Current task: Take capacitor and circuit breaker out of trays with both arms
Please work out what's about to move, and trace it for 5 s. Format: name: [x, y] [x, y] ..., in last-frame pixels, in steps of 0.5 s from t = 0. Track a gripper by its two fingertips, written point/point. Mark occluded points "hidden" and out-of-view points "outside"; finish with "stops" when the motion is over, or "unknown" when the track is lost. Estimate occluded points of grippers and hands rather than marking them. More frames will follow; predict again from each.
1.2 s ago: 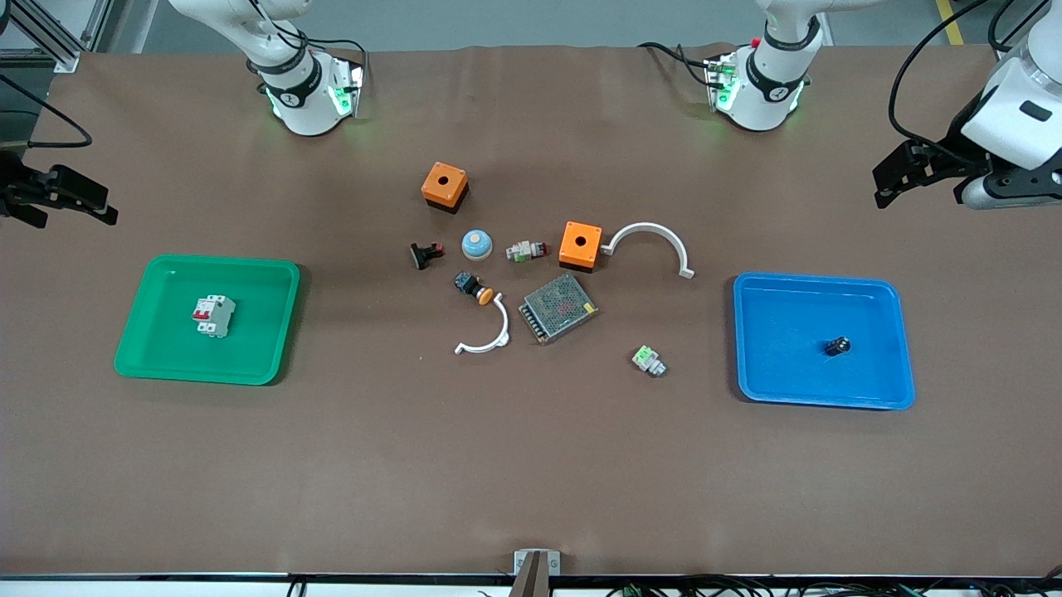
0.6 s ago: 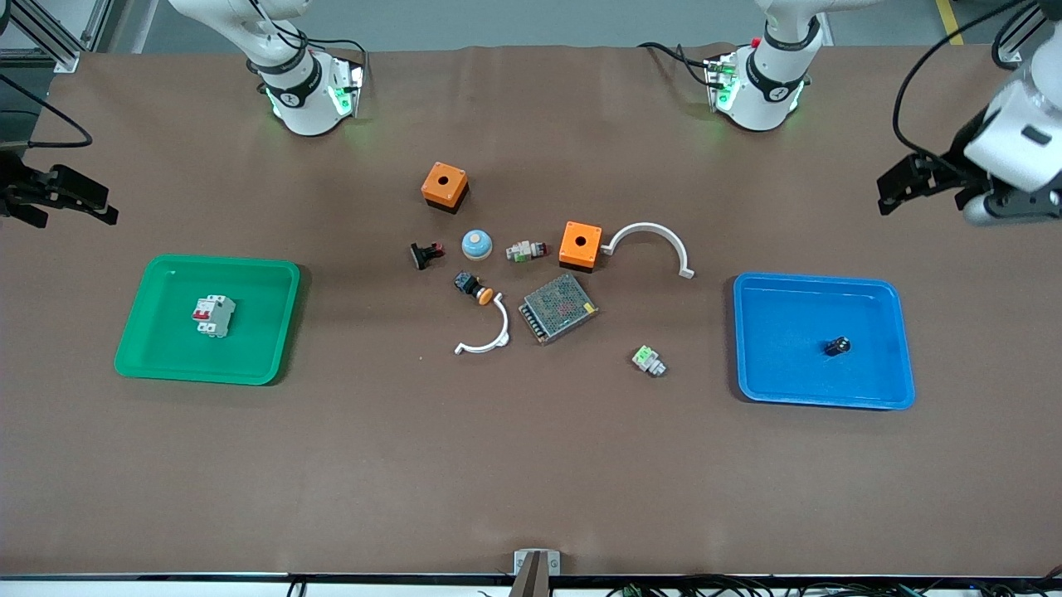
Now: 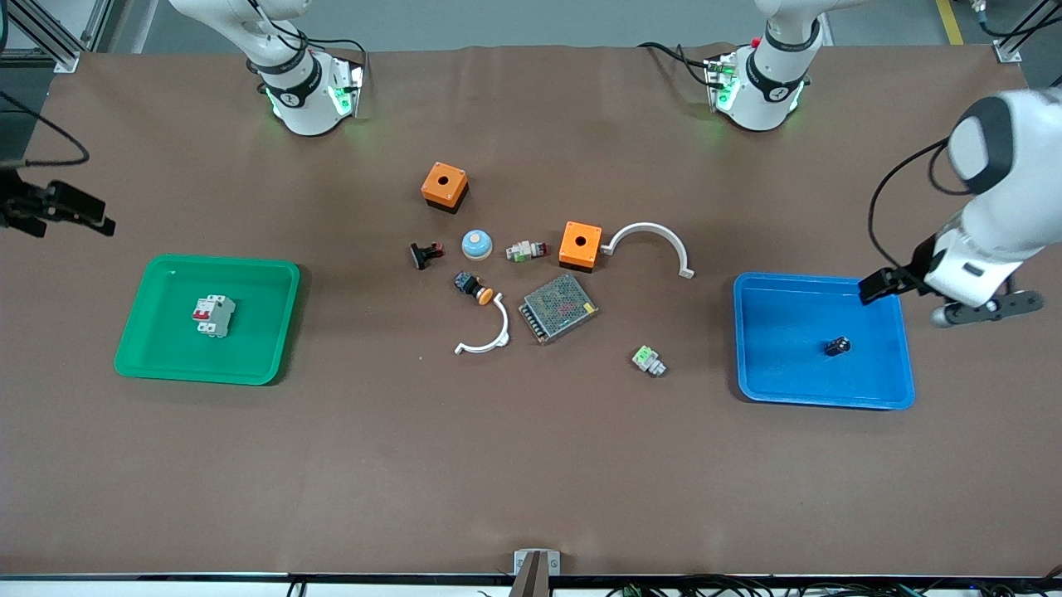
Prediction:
white and red circuit breaker: [214, 315] [214, 315] [214, 315] [214, 315] [215, 315] [230, 315] [306, 318] [388, 320] [412, 320] [436, 320] [440, 320]
small black capacitor: [836, 345] [836, 345] [836, 345] [836, 345] [836, 345] [813, 337] [734, 309] [666, 293] [653, 291] [641, 289] [639, 289]
robot's left gripper: [863, 301]/[915, 292] [839, 334]/[878, 324] [830, 343]/[865, 336] [831, 347]/[859, 342] [835, 350]/[849, 346] [824, 346]/[839, 342] [723, 313]/[737, 306] [661, 297]/[673, 288] [635, 295]/[646, 285] [642, 333]/[671, 304] [719, 370]/[763, 342]
robot's right gripper: [47, 233]/[110, 232] [70, 304]/[123, 309] [142, 322]/[186, 328] [183, 320]/[223, 325] [199, 318]/[224, 320] [204, 316]/[222, 317] [303, 317]/[321, 319] [395, 321]/[413, 323] [430, 320]/[447, 322] [419, 328]/[450, 334] [327, 351]/[374, 357]

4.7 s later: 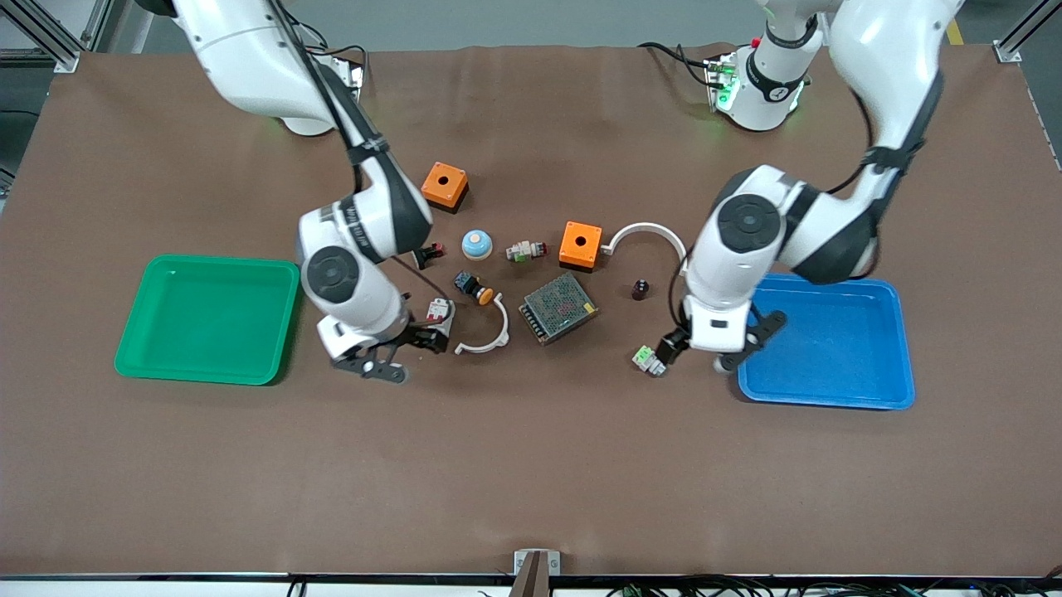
robot's left gripper: [670, 358]/[707, 328] [759, 364]/[810, 339] [848, 306]/[911, 289] [911, 242]/[979, 236] [899, 193]/[966, 189] [891, 189]/[960, 184] [888, 192]/[958, 188] [889, 191]/[960, 187] [890, 200]/[961, 197] stops
robot's right gripper: [390, 338]/[434, 348] [247, 343]/[297, 345] [124, 314]/[177, 314] [77, 309]/[134, 311] [87, 306]/[145, 306] [70, 271]/[130, 270] [63, 250]/[125, 247] [58, 230]/[122, 224] [48, 212]/[113, 206] stops

